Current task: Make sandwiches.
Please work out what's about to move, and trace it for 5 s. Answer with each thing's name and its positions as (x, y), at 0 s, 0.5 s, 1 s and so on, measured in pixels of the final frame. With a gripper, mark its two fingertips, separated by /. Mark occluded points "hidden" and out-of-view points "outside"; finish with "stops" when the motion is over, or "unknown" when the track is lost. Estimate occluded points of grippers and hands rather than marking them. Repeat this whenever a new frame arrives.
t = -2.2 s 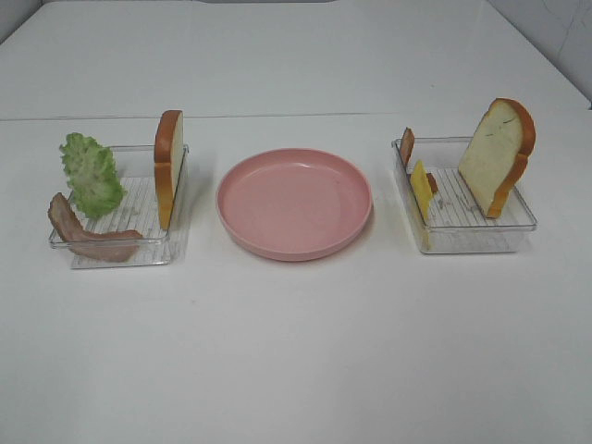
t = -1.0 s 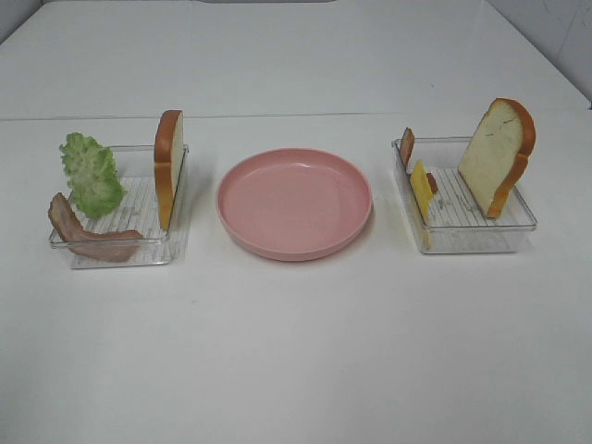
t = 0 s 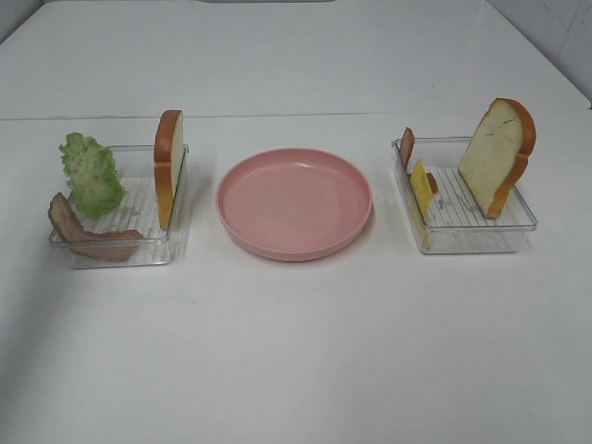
bread slice: (168, 168) (168, 168) (168, 168) (167, 169) (165, 169) (162, 170) (161, 132) (208, 125) (275, 157) (304, 180) (303, 189)
left gripper: outside (41, 73)/(133, 71) (116, 117)/(202, 117) (123, 144)/(198, 150) (130, 146)/(186, 153) (137, 149)/(174, 156) (138, 110)/(165, 120) (180, 101)/(209, 111) (247, 135)/(274, 142) (272, 164)/(310, 166) (262, 179)/(322, 175)

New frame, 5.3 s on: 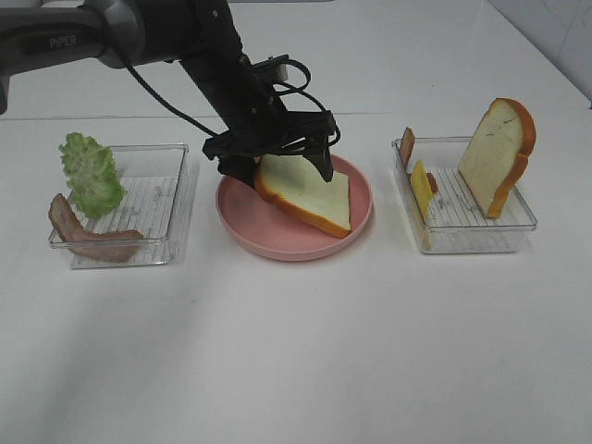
bread slice: (302, 193) (295, 201) stops
green lettuce leaf: (92, 176) (92, 176) (92, 176) (92, 176) (92, 176) (92, 176) (92, 176) (90, 176) (84, 139) (133, 106) (247, 101)
left gripper: (256, 187)/(328, 180) (215, 151)/(292, 156) (125, 114)/(210, 123) (26, 93)/(116, 97) (6, 128)/(92, 127) (26, 162)/(103, 162) (50, 173)/(92, 174) (65, 173)/(80, 175) (67, 135)/(76, 139) (120, 104)/(128, 108) (234, 98)/(241, 103)

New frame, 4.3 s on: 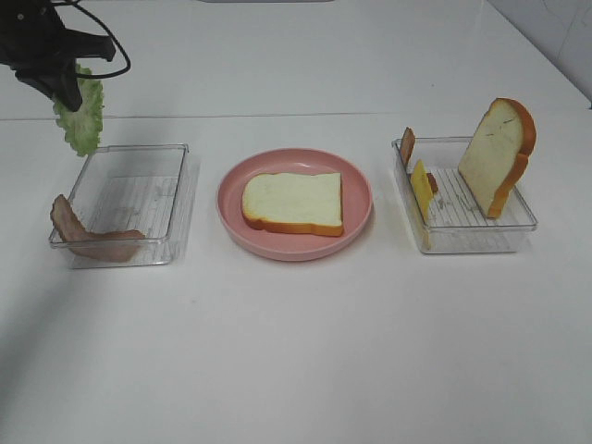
green lettuce leaf: (80, 109) (194, 103) (296, 133) (327, 169) (321, 184) (305, 183) (293, 190) stops
left gripper: (67, 106)/(75, 110) (181, 101)/(188, 105) (285, 129)/(292, 133) (319, 168)/(325, 171) (304, 182)/(311, 185) (289, 175)/(296, 178) (244, 167)/(298, 171) (209, 124)/(286, 130) (123, 114)/(209, 122) (25, 148)/(117, 155) (8, 186)/(98, 192)

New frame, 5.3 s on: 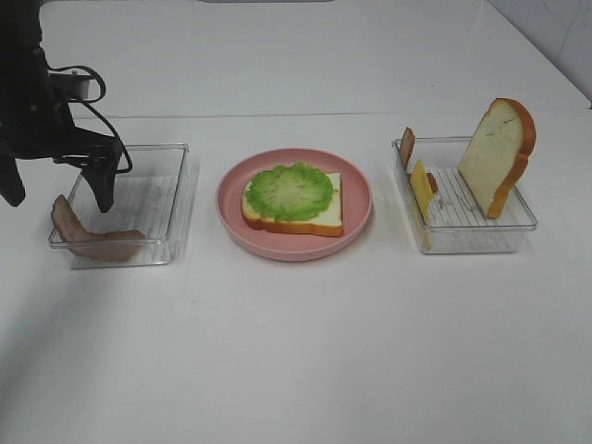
bacon strip: (90, 238) (90, 238) (90, 238) (90, 238) (89, 236) (88, 231) (92, 228) (114, 177) (209, 146) (322, 121) (326, 137)
left gripper: (16, 205)/(105, 212) (31, 215)/(101, 220) (45, 217)/(86, 220) (58, 218)/(70, 220) (58, 214)/(64, 215) (53, 204)/(59, 205) (65, 201)/(71, 202) (99, 151)/(107, 152) (197, 122)/(204, 125) (309, 100)/(316, 102) (307, 115)/(314, 118)

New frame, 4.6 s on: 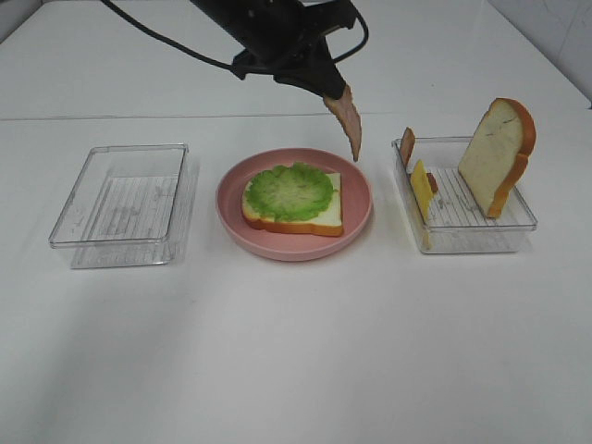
bacon strip: (344, 116) (321, 142) (299, 168) (286, 184) (283, 189) stops
left gripper: (332, 95)/(339, 98) (301, 120)/(308, 123) (270, 146)/(277, 148) (254, 163)/(260, 165) (238, 156)/(276, 159) (170, 102)/(245, 110) (60, 104)/(112, 113) outside outside outside outside

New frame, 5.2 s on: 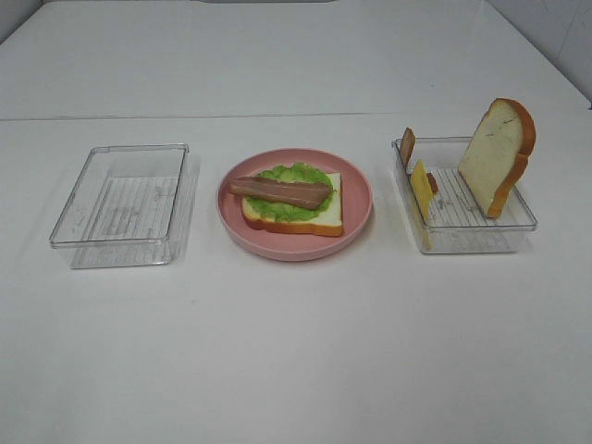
right gripper: outside outside outside outside (584, 23)/(590, 42) (390, 53)/(457, 69) (367, 114)/(434, 128) (369, 129)/(432, 141) (374, 143)/(427, 153) (383, 151)/(418, 157) (394, 152)/(410, 155)

